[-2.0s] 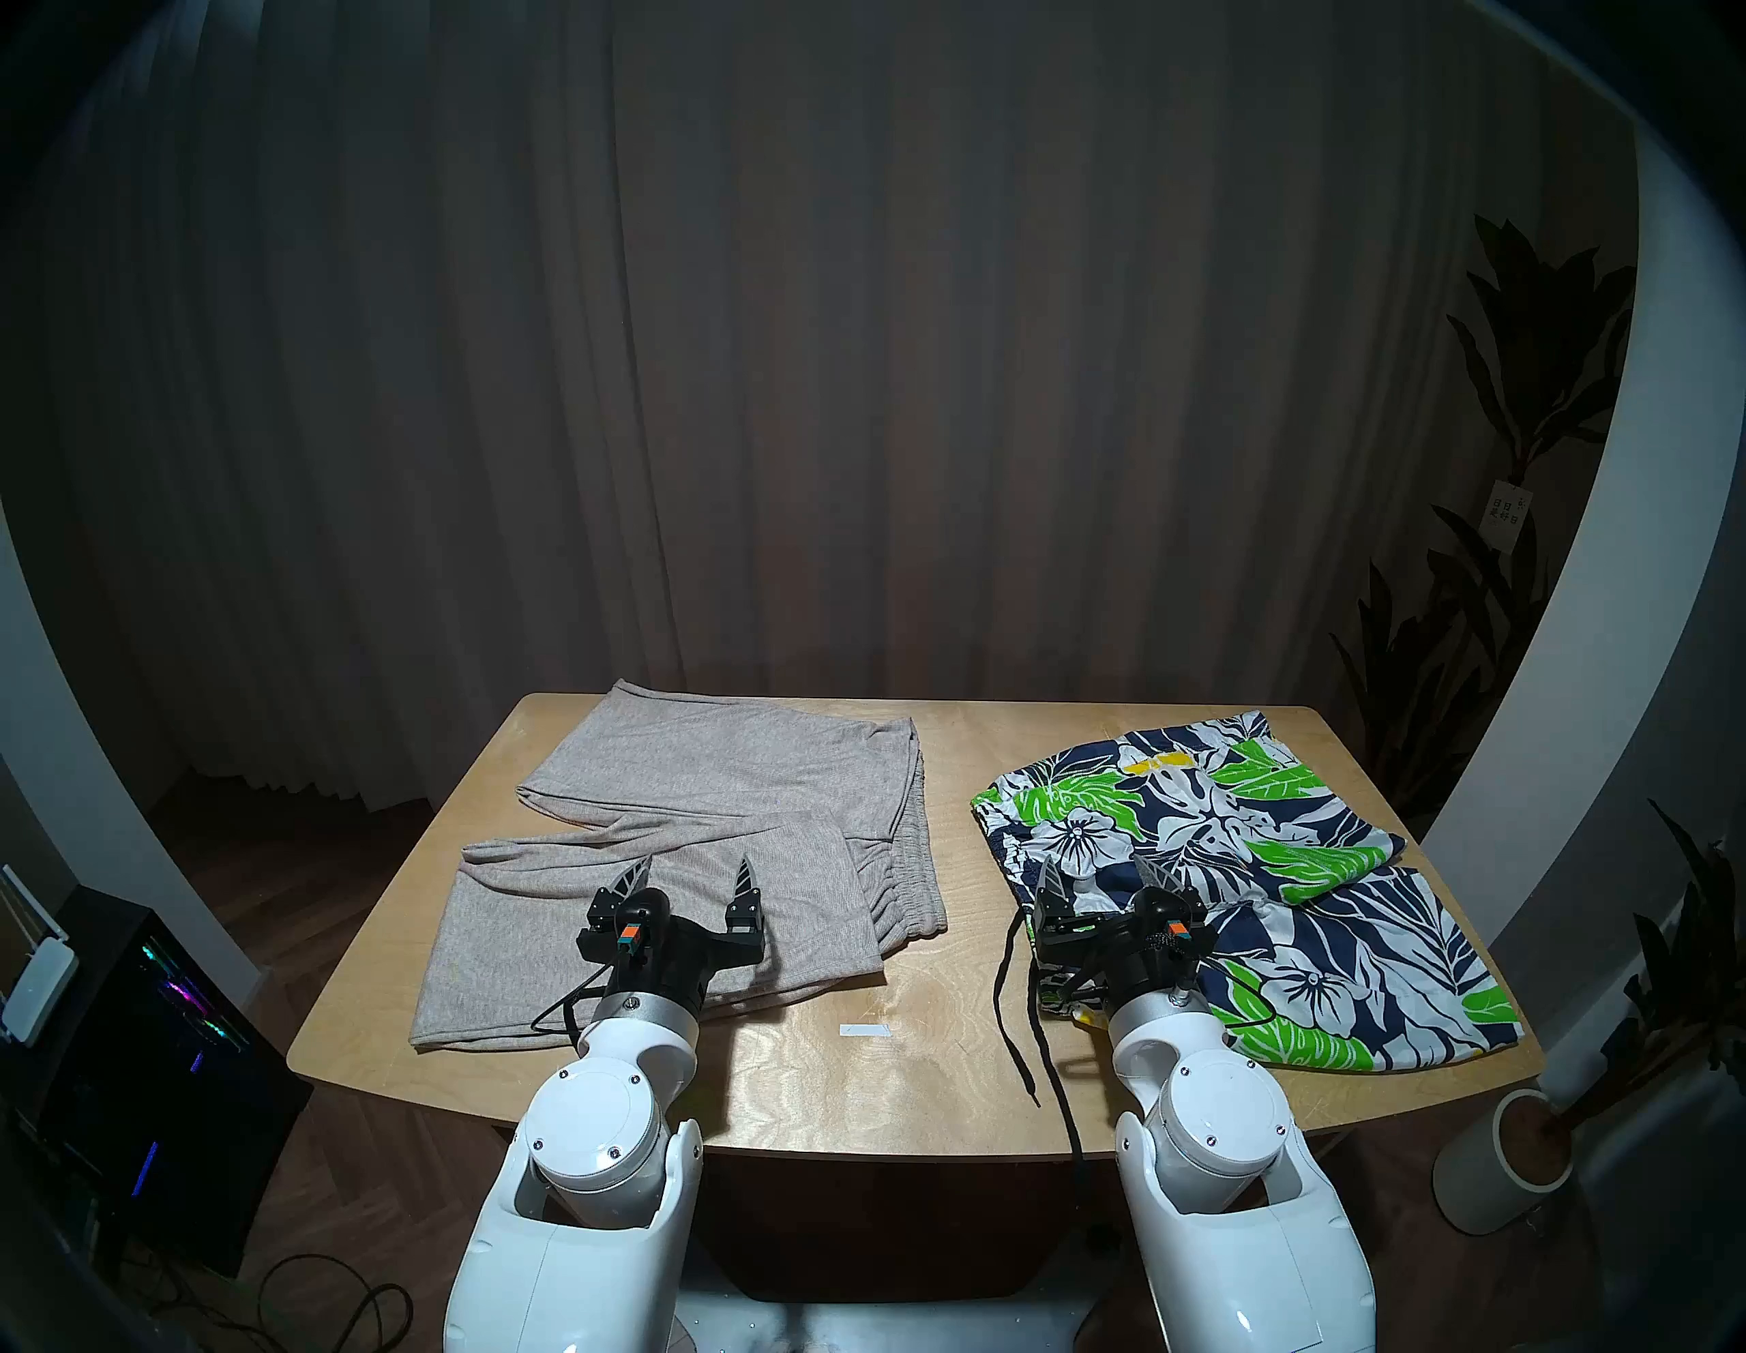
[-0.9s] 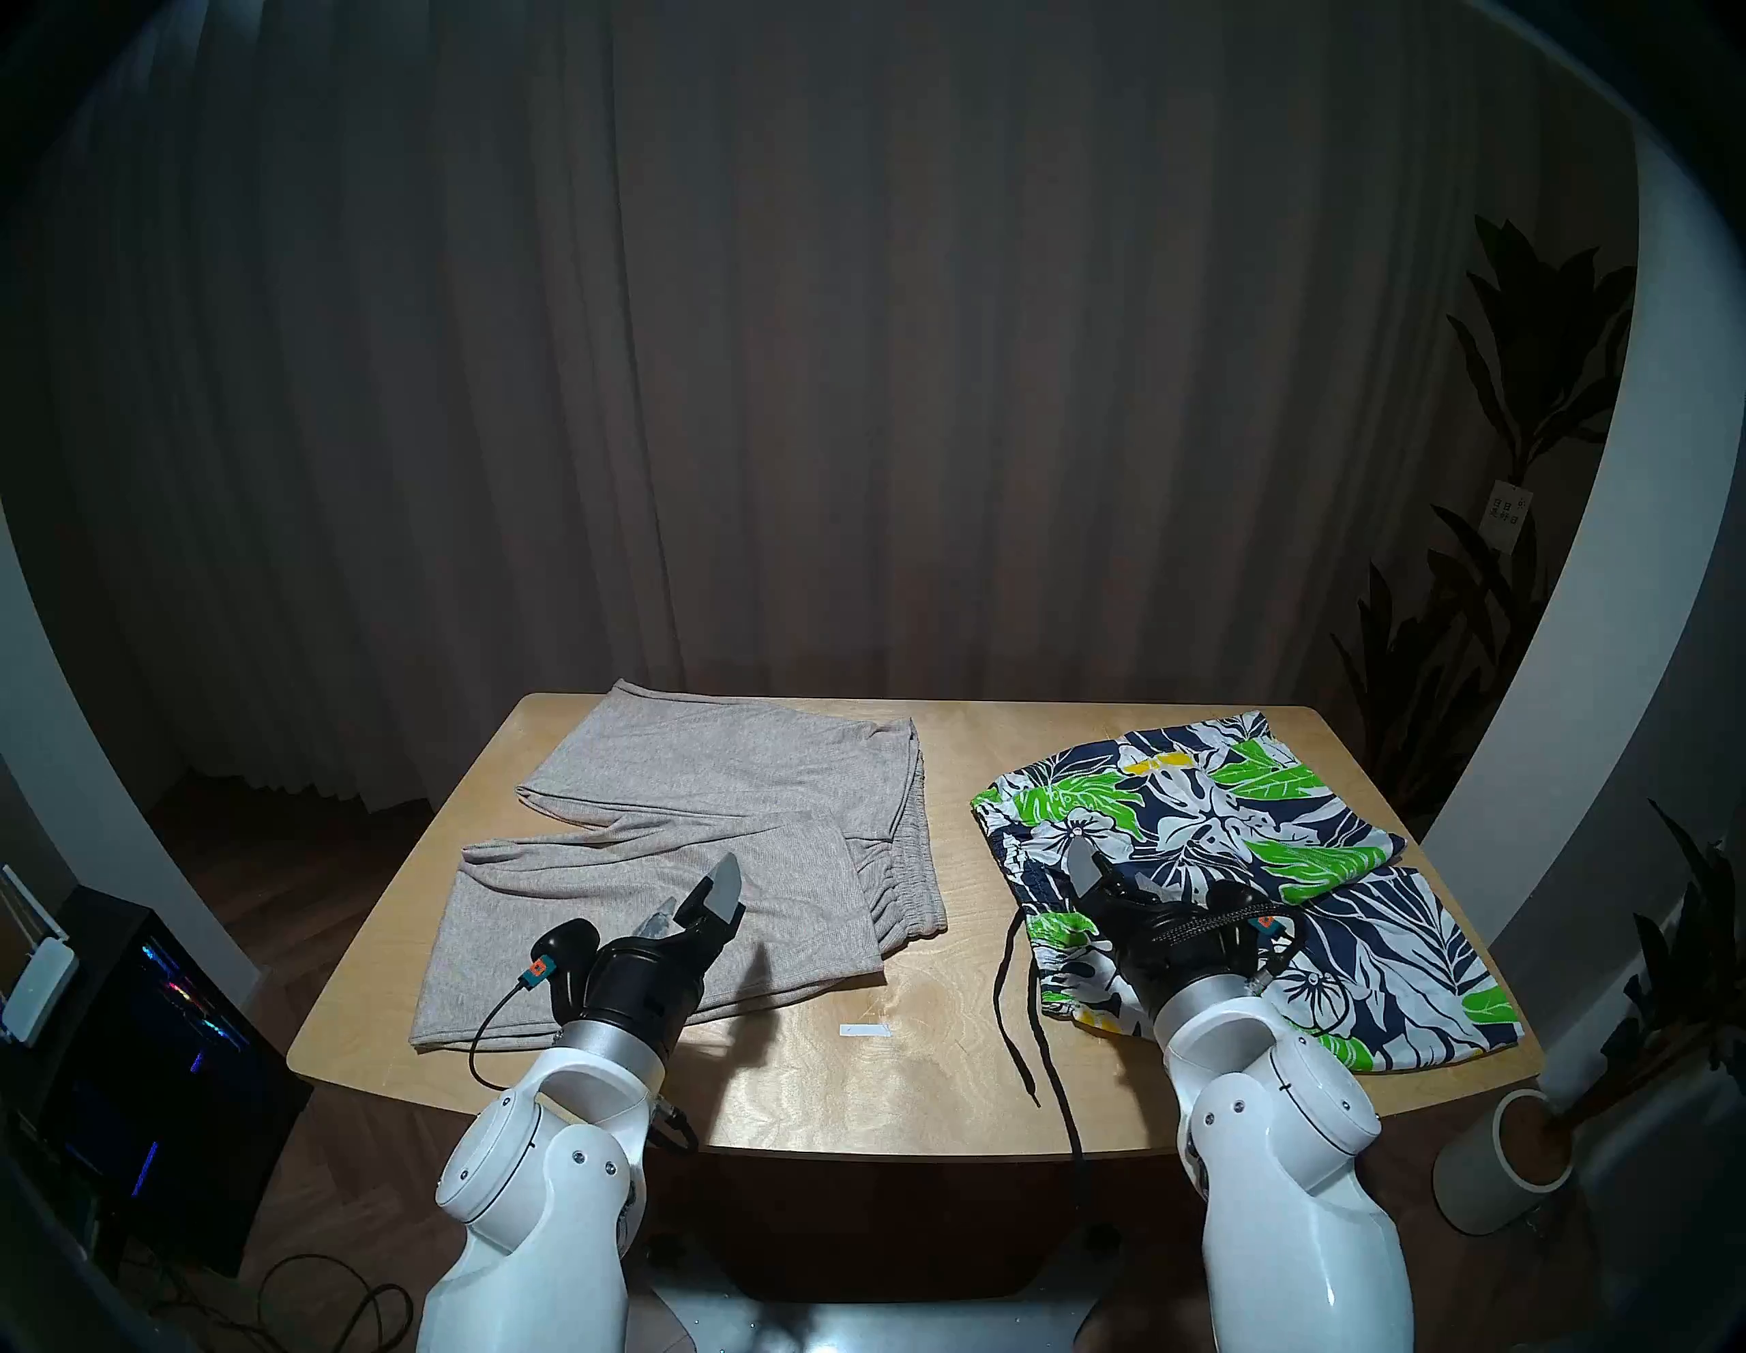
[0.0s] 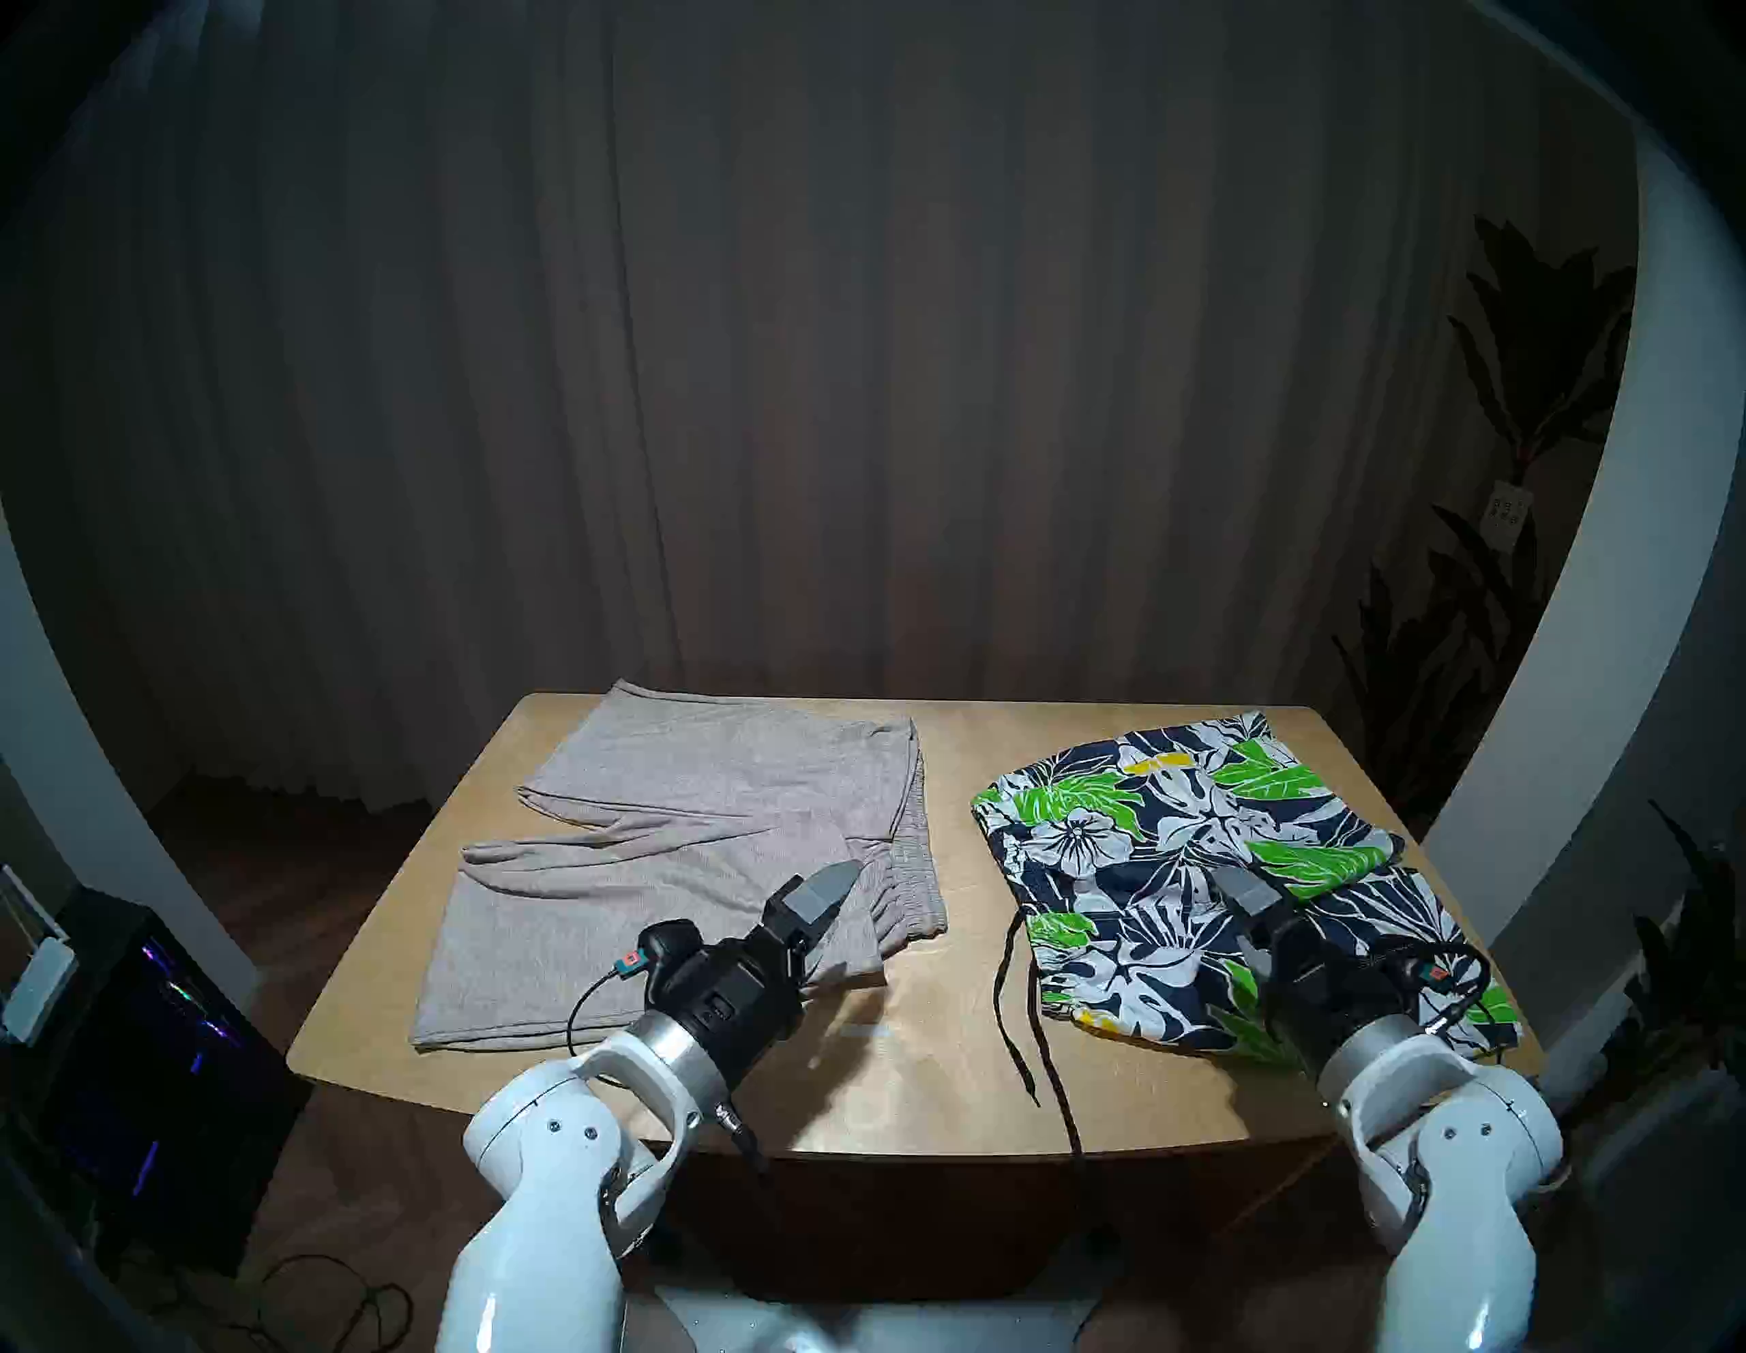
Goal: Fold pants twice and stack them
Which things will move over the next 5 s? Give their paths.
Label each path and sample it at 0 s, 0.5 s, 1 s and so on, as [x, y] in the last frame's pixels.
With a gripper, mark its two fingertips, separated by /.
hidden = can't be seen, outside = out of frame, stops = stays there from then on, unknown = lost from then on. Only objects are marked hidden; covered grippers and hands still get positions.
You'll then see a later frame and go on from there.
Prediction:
robot's left gripper: [842, 923]/[865, 871] [894, 918]/[920, 864] [922, 909]/[953, 851] [927, 922]/[970, 866] [924, 904]/[973, 850] [918, 994]/[948, 924] [958, 1020]/[973, 939] [1019, 1043]/[1028, 954] [1069, 1063]/[1081, 972] [1114, 1079]/[1135, 991] [1161, 1086]/[1189, 999]
robot's right gripper: [1241, 938]/[1218, 874] [1282, 971]/[1264, 900] [1319, 976]/[1307, 904] [1345, 990]/[1340, 919] [1351, 968]/[1345, 900] [1377, 976]/[1381, 907] [1411, 999]/[1423, 926] [1419, 1012]/[1435, 939] [1420, 1022]/[1437, 949] [1435, 1031]/[1454, 956] [1479, 1018]/[1501, 944]

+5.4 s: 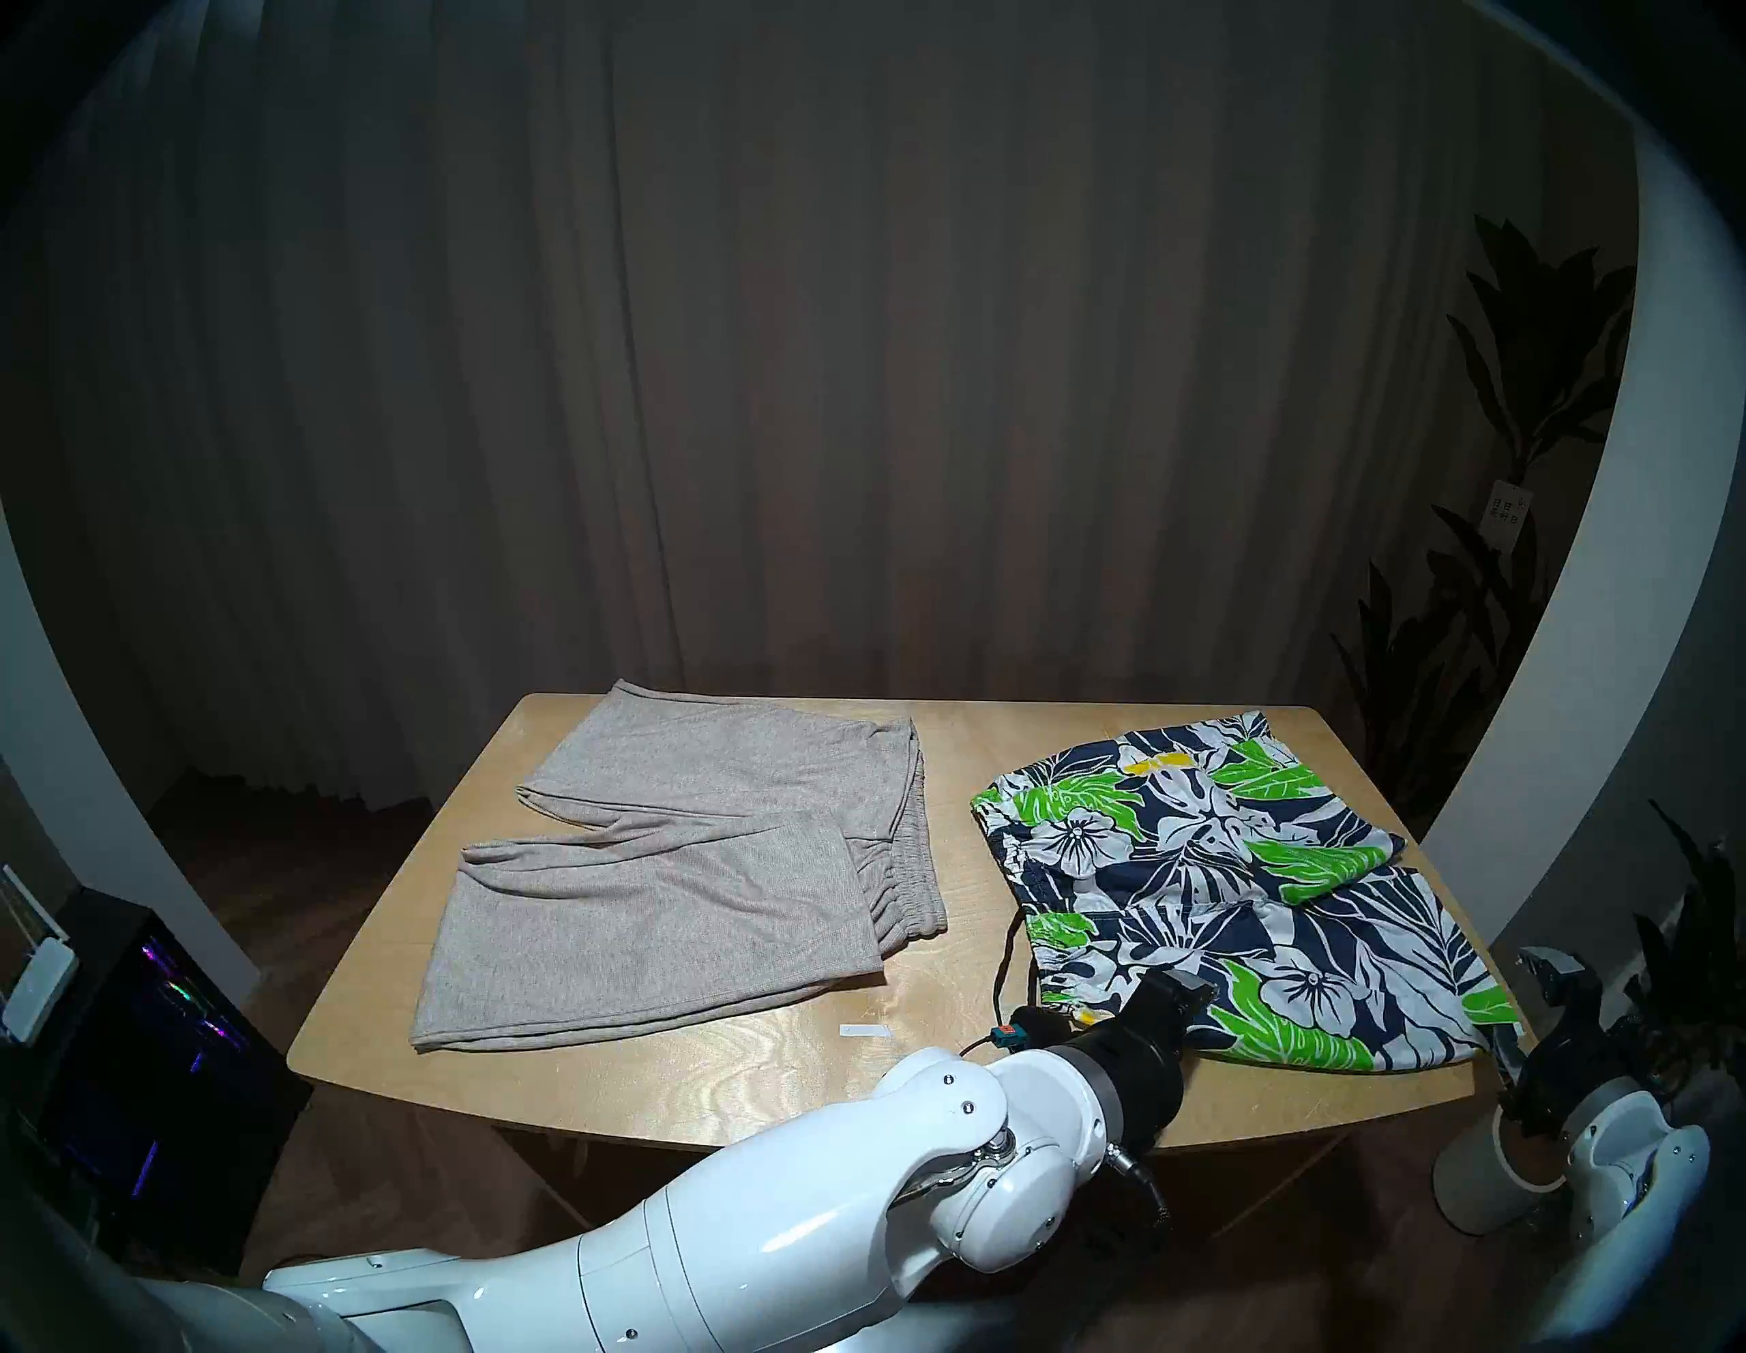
robot's left gripper: [1185, 1084]/[1217, 1000] [1193, 1074]/[1232, 994] [1171, 1070]/[1210, 992] [1160, 1064]/[1200, 987] [1157, 1059]/[1196, 981] [1159, 1059]/[1196, 980] [1167, 1058]/[1207, 980] [1169, 1059]/[1208, 980] [1164, 1056]/[1199, 978] [1138, 1043]/[1167, 977] [1127, 1008]/[1128, 1006]
robot's right gripper: [1500, 1029]/[1521, 954] [1491, 1052]/[1512, 975] [1476, 1073]/[1496, 996] [1473, 1073]/[1494, 995] [1463, 1078]/[1484, 1000] [1464, 1079]/[1484, 1001] [1461, 1068]/[1480, 990] [1454, 1052]/[1471, 974] [1448, 1038]/[1463, 961] [1435, 1046]/[1445, 978] [1432, 1006]/[1432, 1003]

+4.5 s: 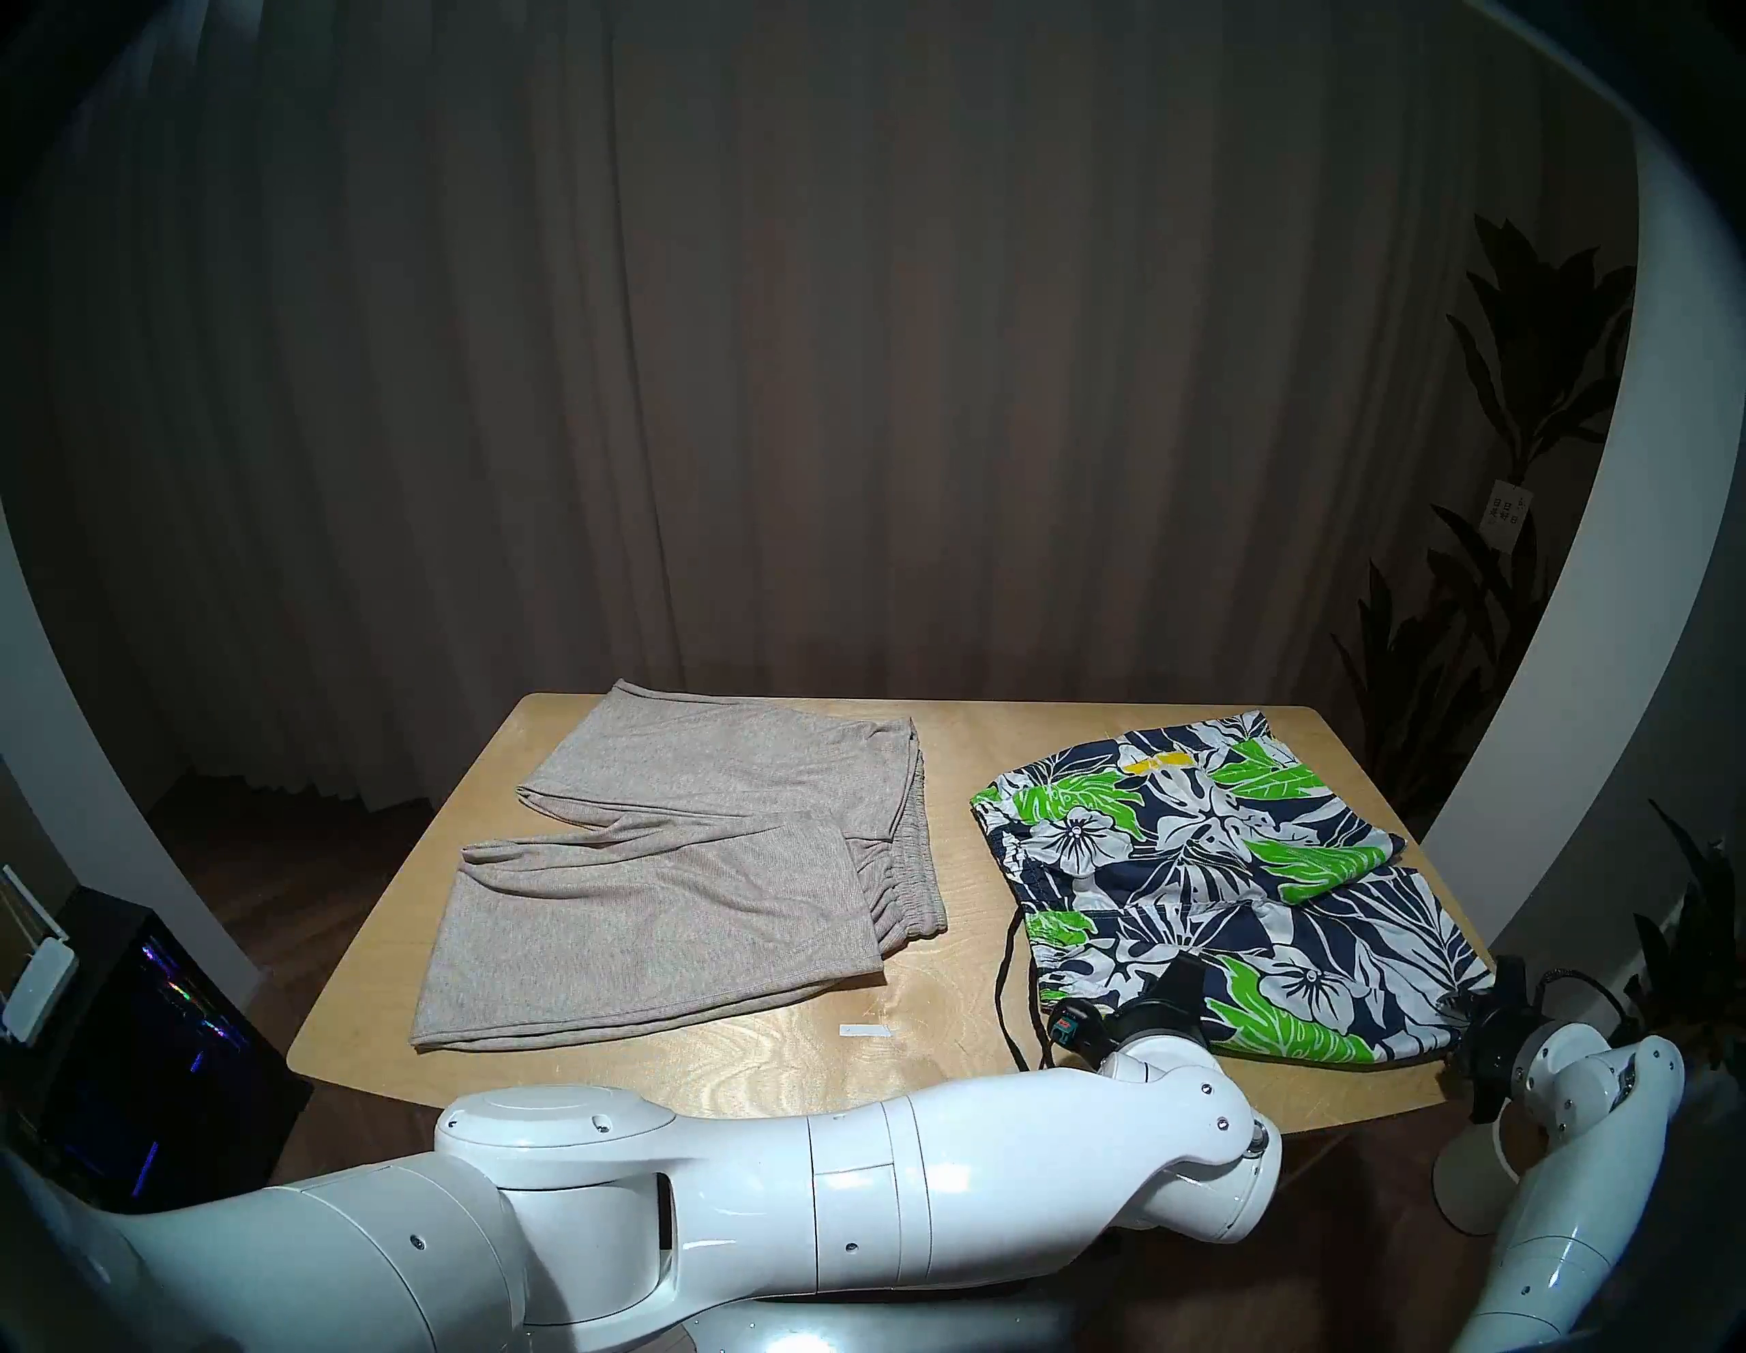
navy floral shorts: [1225, 889] [1215, 879] [1205, 868] [1193, 858] [1168, 851] [1146, 846] [1139, 842] [1138, 836] [1135, 826] [1133, 806] [1122, 795]
robot's left gripper: [1138, 1043]/[1167, 977] [1127, 1008]/[1128, 1006] [1146, 987]/[1147, 984] [1143, 949]/[1144, 947] [1089, 937]/[1089, 934] [1049, 889]/[1049, 886] [999, 858]/[999, 856] [977, 842]/[977, 840] [974, 797]/[974, 795] [989, 766]/[989, 763] [957, 755]/[956, 753]
robot's right gripper: [1435, 1046]/[1445, 978] [1432, 1006]/[1432, 1003] [1453, 937]/[1453, 934] [1425, 885]/[1425, 882] [1400, 868]/[1401, 865] [1362, 844]/[1363, 842] [1328, 830]/[1328, 828] [1316, 800]/[1317, 797] [1301, 789]/[1301, 786] [1283, 754]/[1283, 752] [1269, 731]/[1269, 729]

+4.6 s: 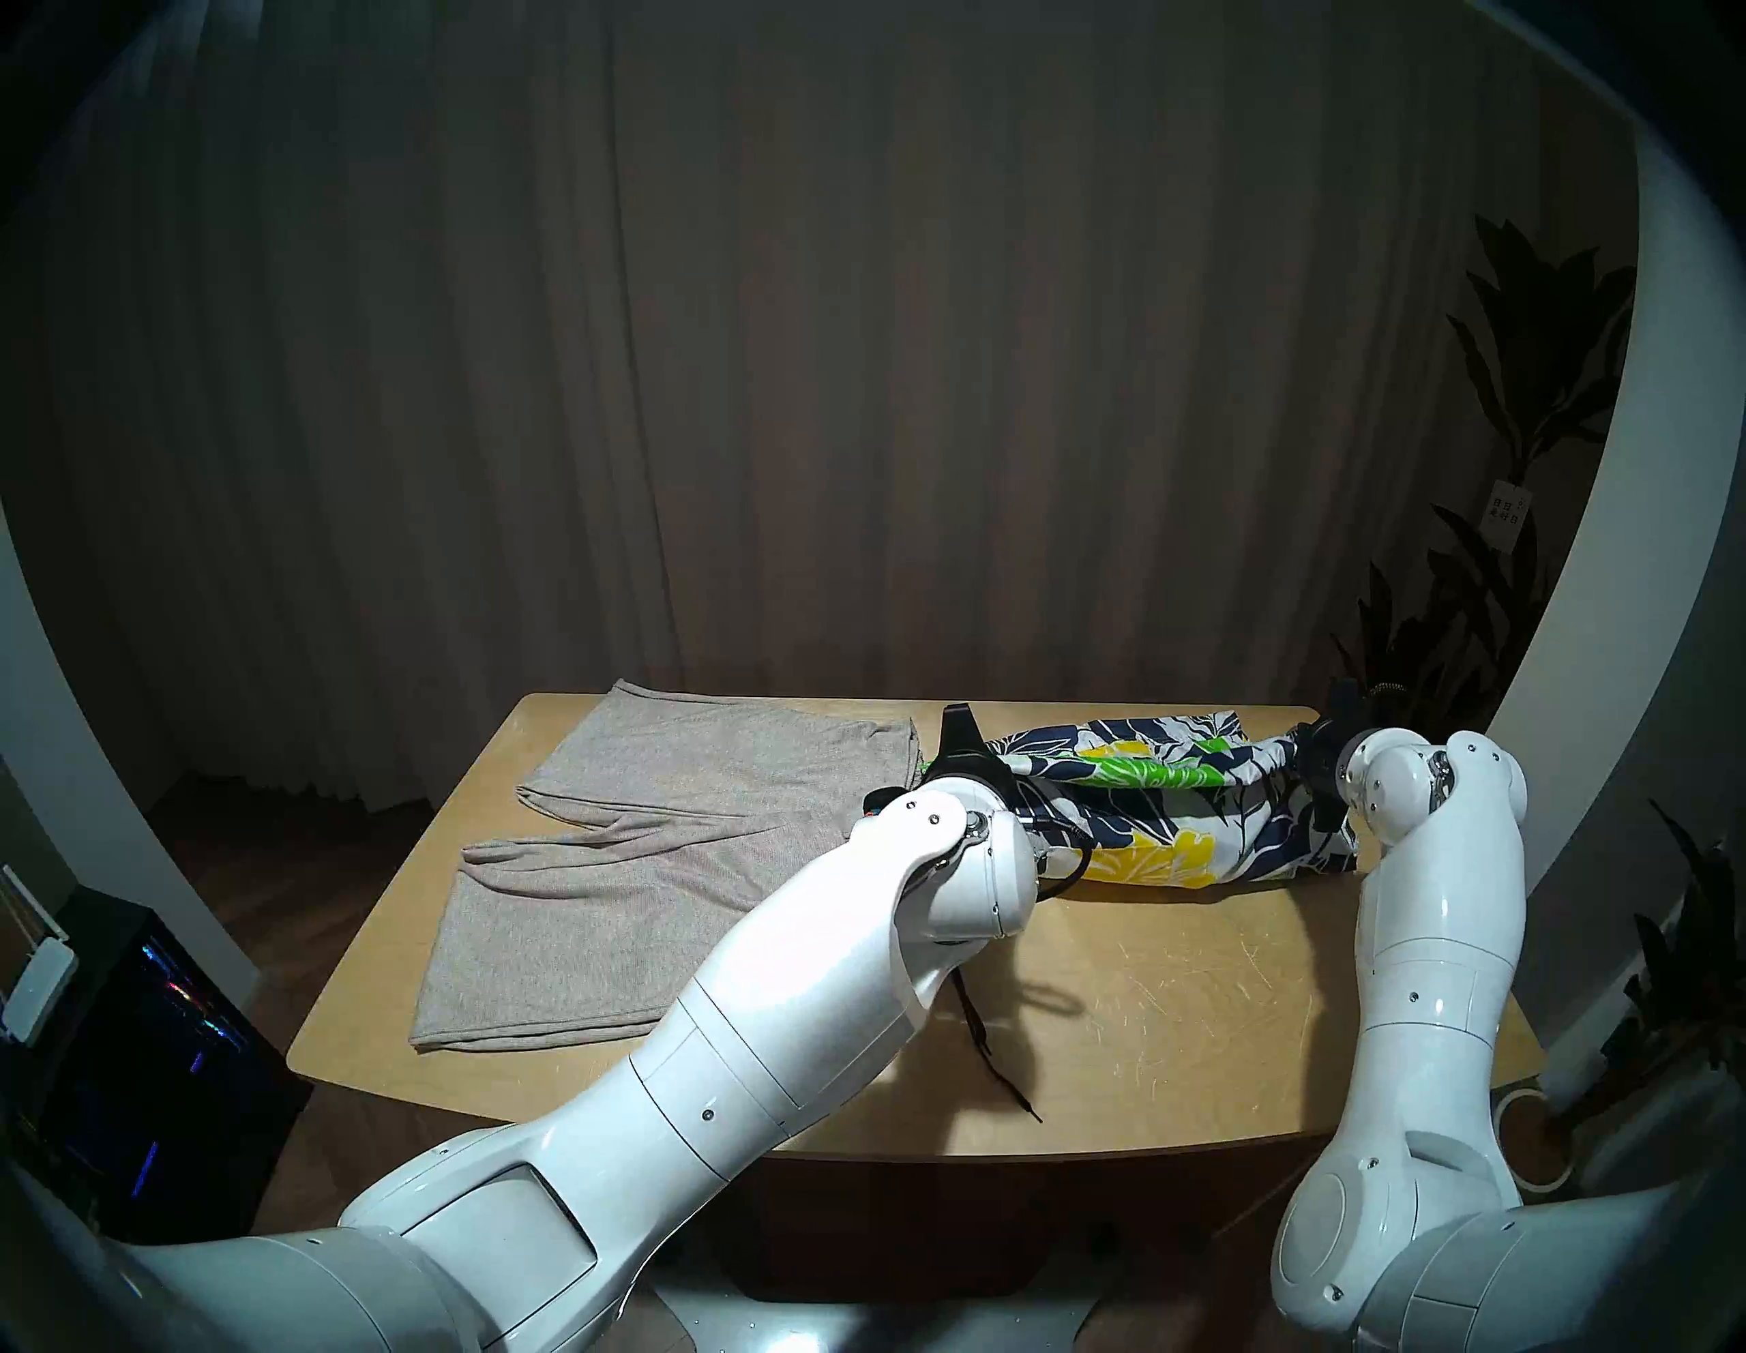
robot's left gripper: [985, 763]/[985, 761] [952, 749]/[951, 747] [943, 744]/[943, 742] [932, 747]/[931, 745] [937, 722]/[936, 720] [967, 729]/[943, 673] [1007, 674]/[984, 610] [1002, 666]/[983, 602] [955, 678]/[937, 616] [937, 708]/[919, 648] [924, 740]/[907, 680]
robot's right gripper: [1287, 739]/[1288, 737] [1258, 731]/[1259, 729] [1240, 698]/[1241, 695] [1222, 700]/[1222, 698] [1214, 698]/[1214, 694] [1204, 716]/[1211, 656] [1205, 695]/[1213, 638] [1218, 679]/[1229, 617] [1221, 708]/[1231, 647] stops

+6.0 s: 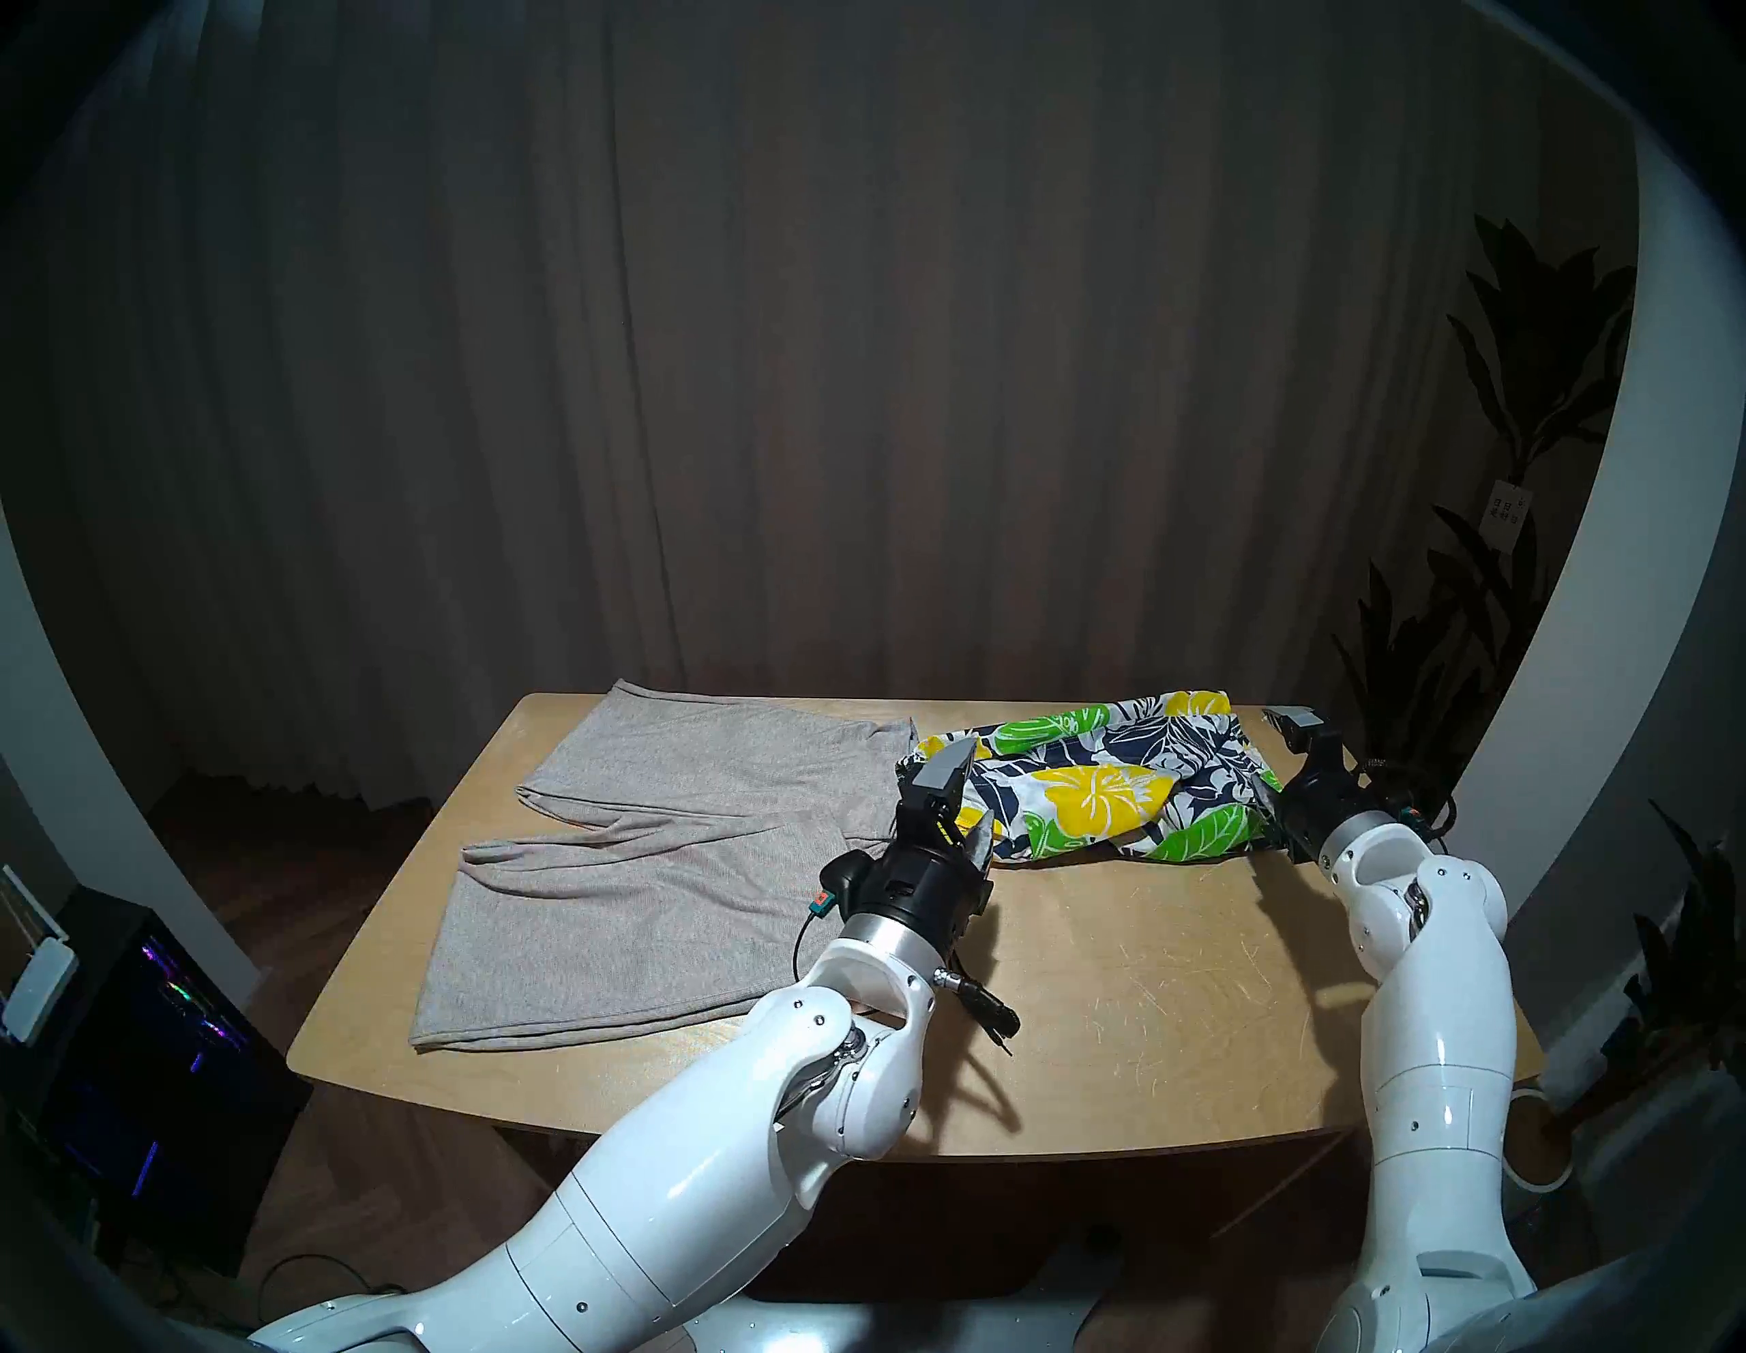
robot's left gripper: [993, 809]/[977, 744] [1001, 859]/[996, 792] [1000, 864]/[1006, 797] [979, 868]/[991, 800] [984, 876]/[1001, 806] [958, 872]/[977, 803] [966, 866]/[980, 796] [970, 857]/[985, 789] [967, 836]/[987, 767] [933, 762]/[952, 693] [867, 754]/[882, 684]
robot's right gripper: [1251, 770]/[1262, 708] [1276, 790]/[1290, 726] [1321, 809]/[1339, 742] [1344, 829]/[1366, 758] [1374, 845]/[1398, 771] [1384, 850]/[1410, 774] [1383, 845]/[1409, 769] [1340, 856]/[1361, 779] [1211, 880]/[1225, 804] [1115, 911]/[1121, 837] [1054, 904]/[1053, 832]

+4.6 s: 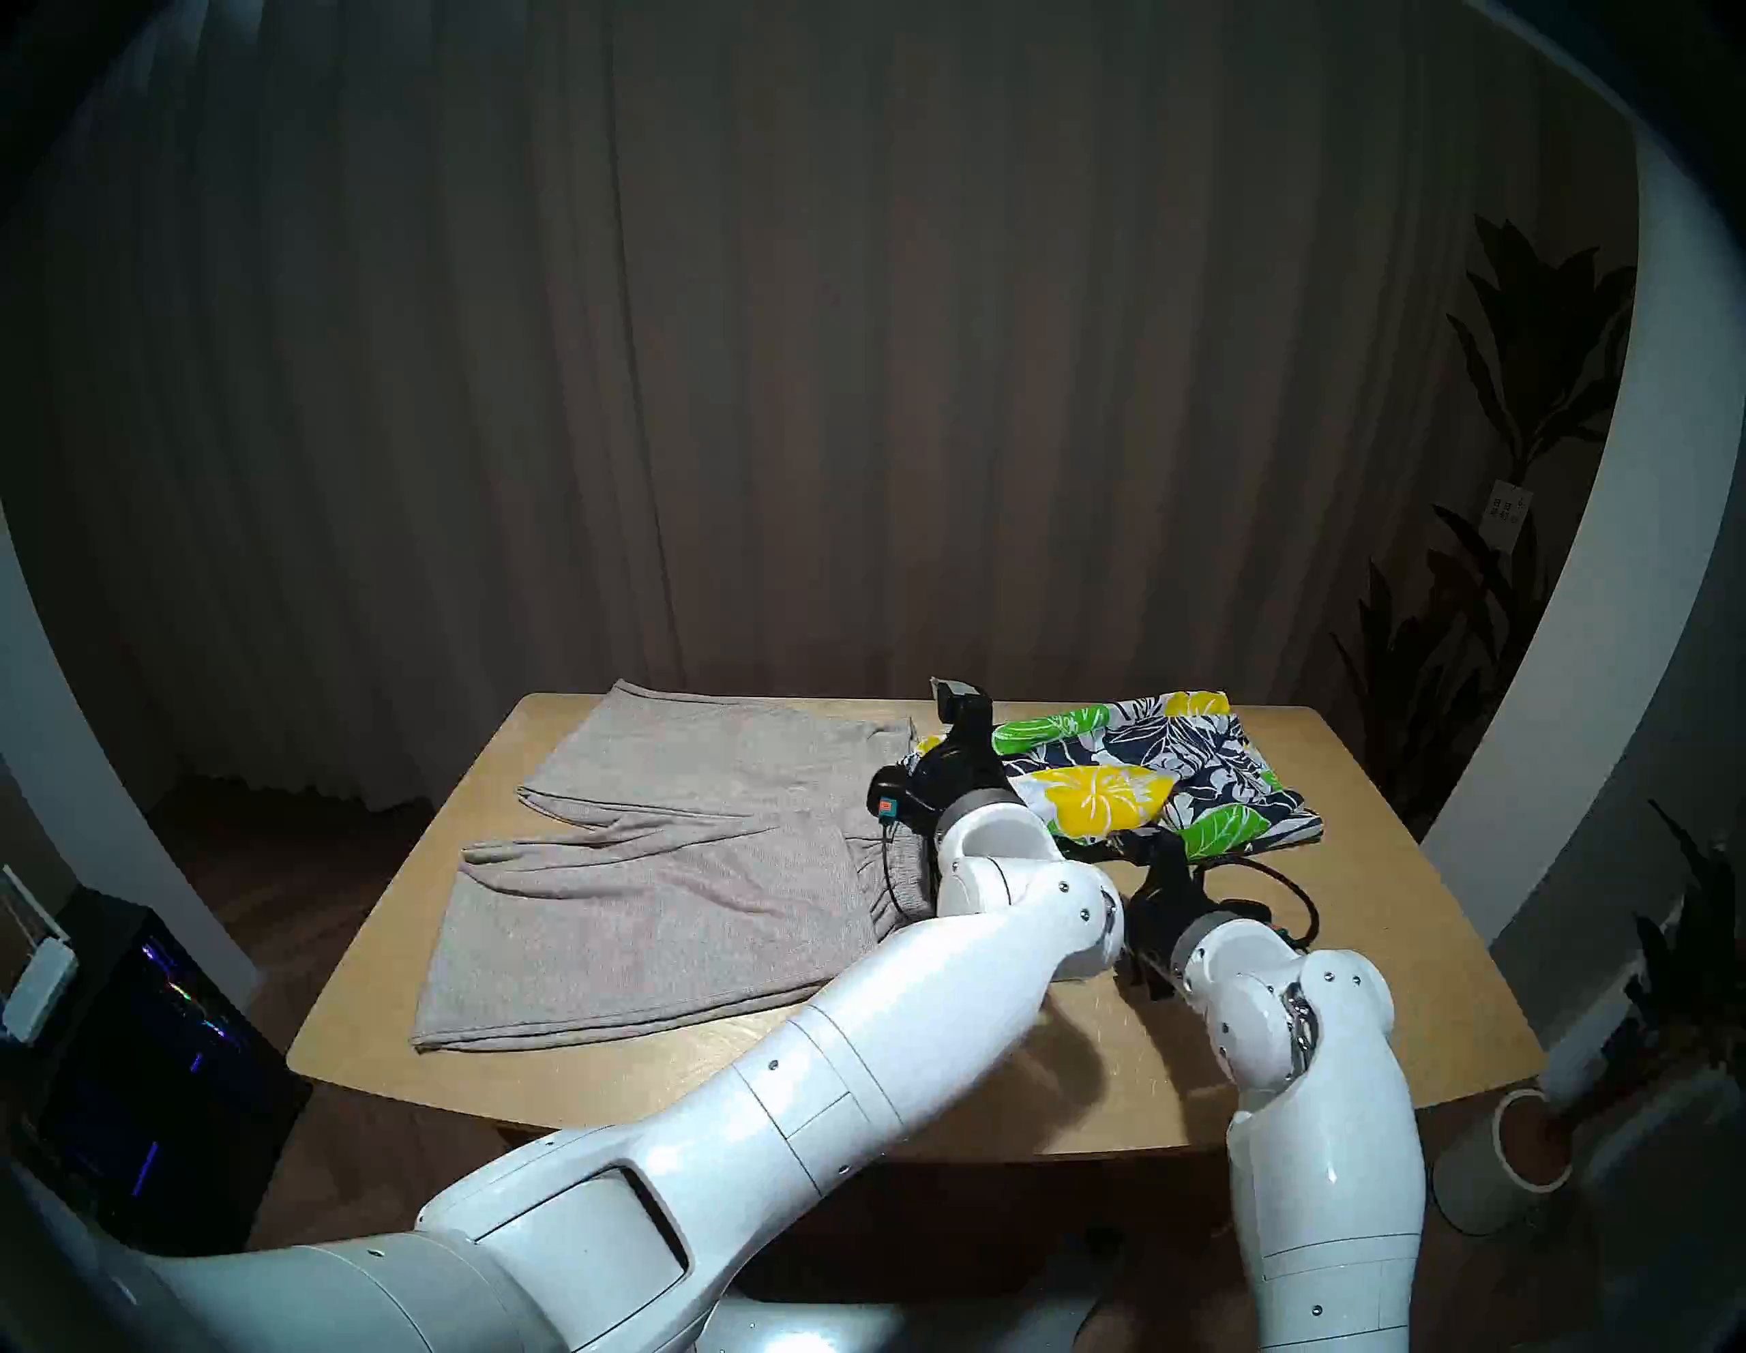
robot's left gripper: [924, 757]/[943, 688] [858, 756]/[872, 686] [793, 776]/[808, 705] [758, 800]/[774, 728] [754, 836]/[769, 759] [757, 856]/[769, 777] [772, 859]/[783, 780] [773, 852]/[782, 774] [757, 863]/[765, 784] stops
robot's right gripper: [1105, 911]/[1109, 838] [1050, 901]/[1049, 830] [1019, 880]/[1014, 812] [994, 850]/[988, 786] [980, 819]/[974, 762] [977, 789]/[974, 766] [994, 785]/[994, 782] [988, 815]/[989, 812] [974, 795]/[975, 792] [965, 802]/[967, 799] [987, 771]/[989, 769]

